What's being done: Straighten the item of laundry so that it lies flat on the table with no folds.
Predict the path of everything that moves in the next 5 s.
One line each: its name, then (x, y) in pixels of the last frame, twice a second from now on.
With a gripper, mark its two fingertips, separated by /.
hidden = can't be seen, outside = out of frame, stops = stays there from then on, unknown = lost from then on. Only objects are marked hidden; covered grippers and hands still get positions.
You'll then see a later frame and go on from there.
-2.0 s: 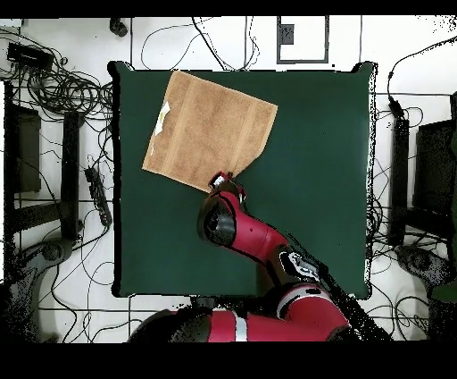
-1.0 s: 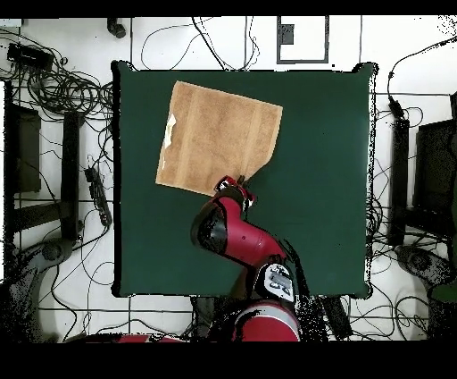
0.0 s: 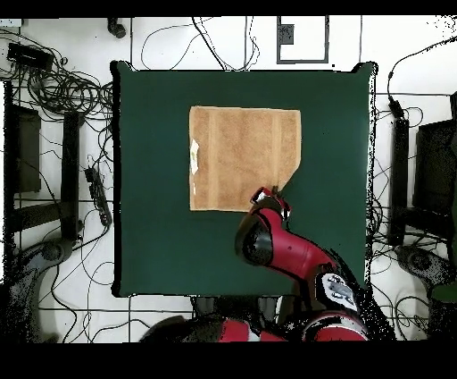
tan towel: (244, 159) (257, 168) (262, 174) (264, 178) (270, 186) stops
gripper: (279, 190)/(279, 190) (294, 200)/(294, 200) (292, 207)/(292, 207) (293, 213)/(293, 213) (300, 221)/(300, 221) (297, 221)/(303, 225) (295, 219)/(307, 227) (294, 221)/(305, 228) (281, 218)/(293, 224) (268, 208)/(279, 215) (269, 207)/(279, 214)

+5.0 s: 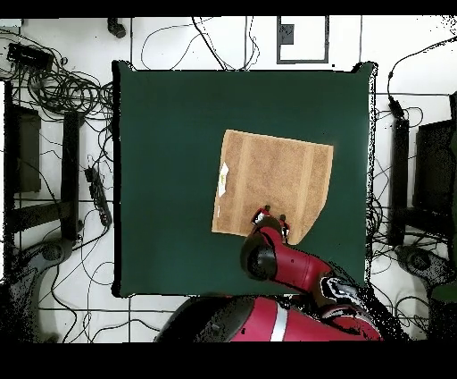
tan towel: (272, 187) (272, 187) (272, 187) (272, 187) (272, 187) (272, 186) (270, 179) (269, 175) stops
gripper: (269, 207)/(279, 214) (269, 206)/(279, 214) (269, 206)/(279, 213) (269, 206)/(279, 213) (269, 205)/(279, 213) (268, 202)/(278, 211) (262, 183)/(269, 194) (260, 177)/(266, 189) (260, 179)/(267, 188) (265, 185)/(265, 185) (265, 185)/(265, 185)

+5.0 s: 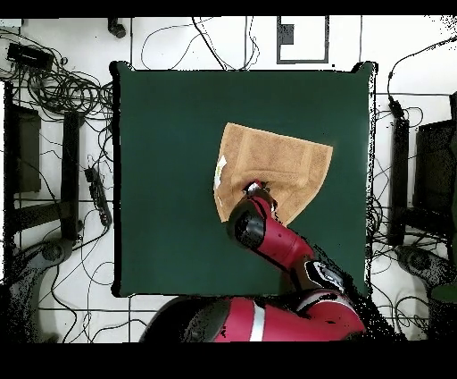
gripper: (265, 185)/(265, 185) (269, 190)/(269, 190) (268, 192)/(277, 200) (270, 195)/(280, 204) (277, 211)/(286, 219) (299, 247)/(308, 256) (313, 259)/(323, 267) (301, 246)/(311, 254) (304, 234)/(314, 242) (310, 213)/(321, 222) (306, 192)/(316, 200)

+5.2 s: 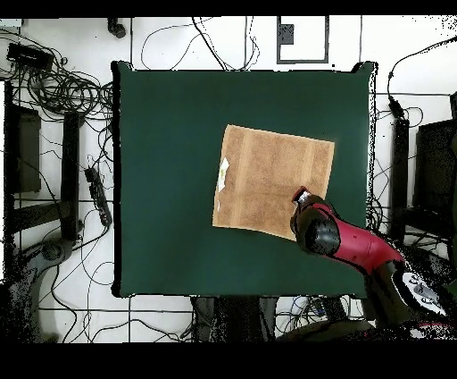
gripper: (302, 188)/(312, 196) (301, 186)/(311, 194) (301, 185)/(311, 193) (302, 184)/(312, 192) (302, 184)/(312, 192) (300, 181)/(311, 188) (307, 173)/(317, 181) (316, 165)/(327, 173) (314, 165)/(326, 173) (294, 163)/(306, 170) (272, 160)/(283, 168)

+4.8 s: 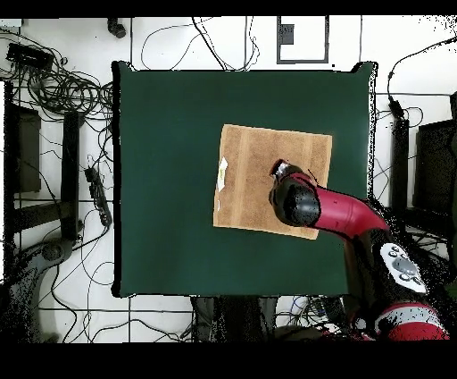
tan towel: (272, 181) (272, 181) (272, 181) (272, 181) (272, 181) (272, 181) (272, 181) (272, 181) (267, 187) (257, 197) (249, 206)
gripper: (279, 161)/(290, 168) (257, 162)/(267, 170) (241, 179)/(251, 187) (241, 202)/(250, 210) (241, 203)/(251, 210) (241, 203)/(251, 211) (242, 202)/(251, 211) (242, 202)/(250, 211) (235, 207)/(242, 217) (219, 215)/(226, 225) (212, 226)/(220, 236)

